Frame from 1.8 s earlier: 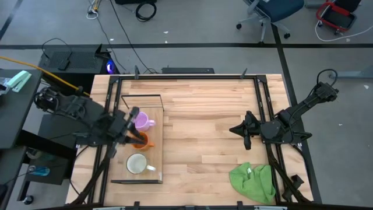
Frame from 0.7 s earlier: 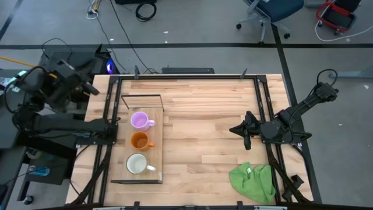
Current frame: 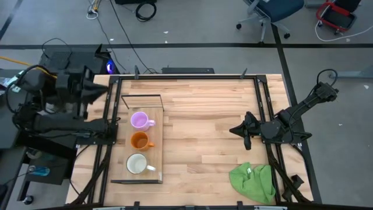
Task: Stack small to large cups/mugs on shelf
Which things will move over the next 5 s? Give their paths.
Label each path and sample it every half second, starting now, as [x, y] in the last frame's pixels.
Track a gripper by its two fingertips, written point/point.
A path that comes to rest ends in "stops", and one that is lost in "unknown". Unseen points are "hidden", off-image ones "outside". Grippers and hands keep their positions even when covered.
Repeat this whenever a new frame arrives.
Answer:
robot's left gripper: [110, 85]/[110, 87] [114, 76]/[114, 77] [109, 72]/[109, 74] [97, 74]/[98, 76] [89, 68]/[91, 69] [81, 65]/[82, 65] [106, 79]/[107, 80] [120, 96]/[121, 97] [129, 93]/[130, 94] [131, 89]/[131, 89] [124, 82]/[125, 82]

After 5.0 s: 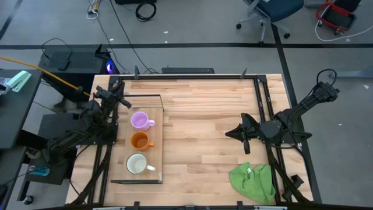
robot's left gripper: [124, 82]/[125, 82] [112, 76]/[113, 76] [104, 73]/[105, 73] stops
robot's right gripper: [225, 134]/[225, 134] [225, 136]/[225, 135] [225, 136]/[225, 136] [225, 136]/[225, 136] [225, 136]/[225, 136] [226, 134]/[226, 134] [260, 99]/[260, 98] [247, 103]/[247, 103] [238, 112]/[238, 112] [234, 115]/[234, 115] [232, 118]/[232, 117]

